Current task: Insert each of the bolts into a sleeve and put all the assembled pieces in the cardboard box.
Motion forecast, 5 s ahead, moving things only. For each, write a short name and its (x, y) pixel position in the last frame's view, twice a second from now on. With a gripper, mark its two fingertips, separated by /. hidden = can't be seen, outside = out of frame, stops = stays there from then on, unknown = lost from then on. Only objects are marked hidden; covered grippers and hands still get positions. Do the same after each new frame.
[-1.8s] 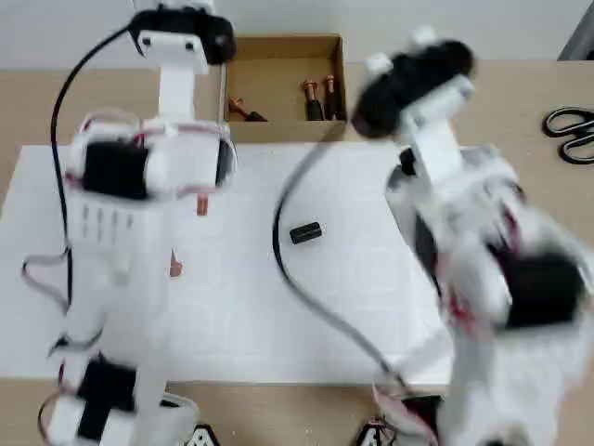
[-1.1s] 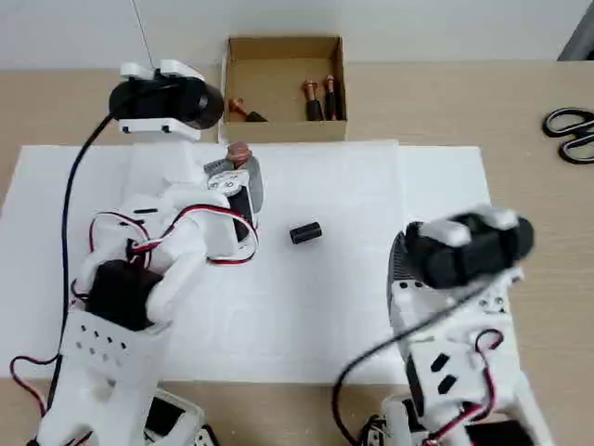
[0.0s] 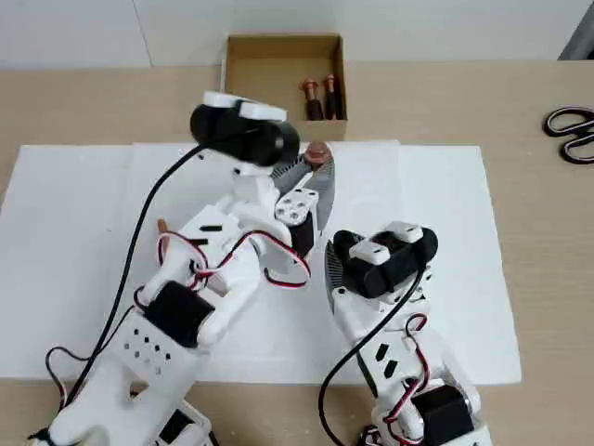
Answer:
copper bolt: (317, 164) (331, 181) (341, 186) (344, 189) (343, 193) (341, 200) (340, 215) (339, 231) (338, 243) (338, 243) hidden
black sleeve: (346, 243) (346, 246) (343, 248) (342, 249) (341, 250) (341, 251) (340, 251) (339, 252) (338, 252) (338, 253) hidden
left gripper: (307, 159)/(329, 161) (321, 177)/(343, 179) (331, 183)/(353, 185) (335, 185)/(356, 188) (333, 189)/(355, 192) (330, 196)/(352, 200) (327, 208)/(353, 218) (324, 219)/(354, 236) (321, 229)/(355, 251) (253, 222)/(302, 231) (189, 256)/(240, 258)
right gripper: (331, 242)/(357, 237) (331, 248)/(357, 241) (329, 249)/(355, 242) (329, 250)/(354, 242) (328, 250)/(353, 243) (327, 250)/(352, 243) (326, 250)/(351, 244) (326, 250)/(351, 244) (325, 249)/(351, 244) (336, 249)/(361, 244) (390, 251)/(411, 244)

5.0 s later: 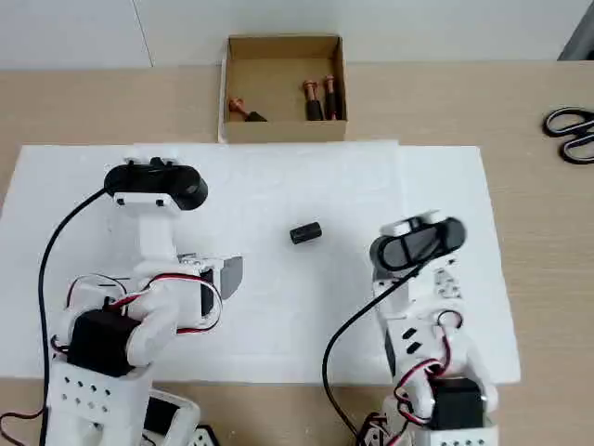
left gripper: (189, 256)/(240, 258) (189, 256)/(240, 258) (189, 258)/(240, 261) (185, 256)/(236, 257) (180, 254)/(232, 254) (176, 253)/(228, 251) (176, 253)/(228, 251) (176, 253)/(228, 251) (176, 253)/(228, 251) (176, 249)/(225, 247) (174, 248)/(222, 246)
right gripper: (390, 251)/(411, 244) (391, 147)/(412, 140) (329, 78)/(347, 72) (314, 88)/(332, 81) (299, 99)/(317, 91) (290, 103)/(311, 94) (308, 83)/(340, 70) (333, 112)/(381, 97) (375, 151)/(443, 135) (374, 199)/(437, 182) (341, 228)/(359, 198)

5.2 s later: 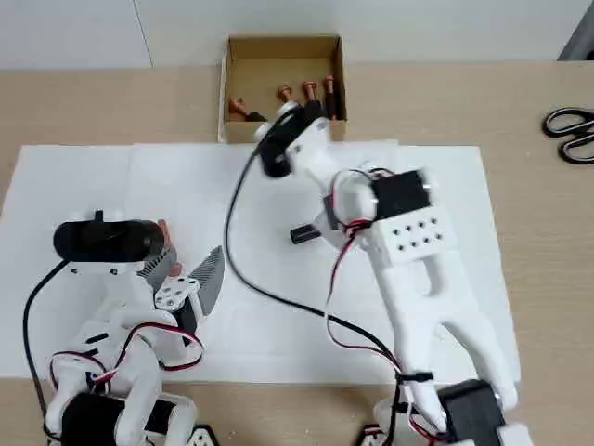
black sleeve: (305, 232) (305, 232) (305, 232) hidden hidden hidden (340, 223) hidden hidden hidden (353, 234)
left gripper: (173, 247)/(221, 246) (159, 247)/(204, 241) (152, 246)/(197, 240) stops
right gripper: (328, 240)/(328, 204) (318, 249)/(306, 212) (300, 244)/(291, 210) (299, 250)/(292, 217) (304, 247)/(296, 221) (314, 243)/(304, 225) (337, 232)/(329, 215) (339, 231)/(332, 213) (343, 231)/(335, 213) (348, 237)/(341, 219) (354, 242)/(347, 226)

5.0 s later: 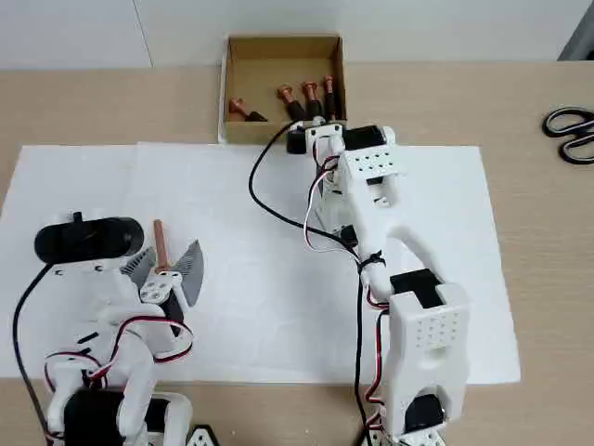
copper bolt: (161, 249) (161, 249) (157, 249) (157, 249) (157, 249) (157, 249) (157, 249) (156, 251) (175, 234) (197, 217) (219, 207)
black sleeve: (353, 234) (357, 238) (353, 233) (353, 219) (366, 208) (378, 197) (386, 190) stops
left gripper: (152, 246)/(198, 240) (153, 248)/(199, 241) (152, 247)/(196, 240) (144, 239)/(195, 229) (142, 243)/(189, 235) (140, 248)/(183, 241) (141, 255)/(176, 250) (147, 265)/(166, 261) (166, 242)/(180, 246) (187, 217)/(198, 228) (204, 209)/(216, 222)
right gripper: (354, 242)/(347, 226) (358, 246)/(352, 230) (355, 242)/(348, 226) (355, 228)/(349, 212) (368, 216)/(361, 200) (380, 204)/(374, 188) (387, 197)/(381, 181) stops

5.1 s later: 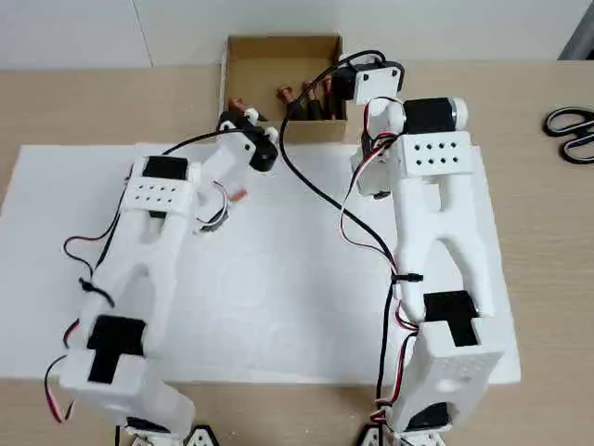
copper bolt: (224, 204) (226, 222) (226, 222) (226, 222) (226, 222) (226, 222) (226, 222) (223, 217) (219, 214) (217, 214) (226, 222)
thin white paper sheet: (257, 256) (257, 256) (257, 256) (257, 256) (257, 256) (257, 256) (257, 256) (258, 258) (256, 263) (255, 265) (252, 276)
left gripper: (208, 207)/(220, 221) (187, 190)/(213, 207) (173, 206)/(195, 185) (188, 219)/(196, 192) (206, 237)/(200, 208) (216, 248)/(204, 221) (217, 247)/(204, 221) (211, 234)/(203, 220) (206, 228)/(200, 216) (203, 227)/(198, 215) (208, 229)/(207, 216)

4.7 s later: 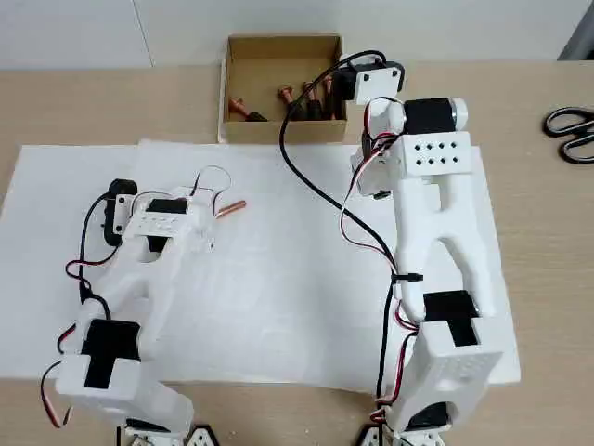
copper bolt: (217, 215) (232, 226) (219, 236) (202, 246) (189, 254) (184, 257) (183, 262) (183, 265) (194, 260) (201, 256) (202, 256)
thin white paper sheet: (255, 266) (250, 284) stops
left gripper: (203, 228)/(198, 216) (211, 229)/(214, 216) (202, 231)/(214, 222) (194, 235)/(209, 236) (183, 243)/(197, 245) (176, 247)/(190, 247) (175, 252)/(190, 251) (178, 254)/(193, 257) (190, 250)/(204, 256) (197, 248)/(210, 255) (197, 249)/(210, 255)

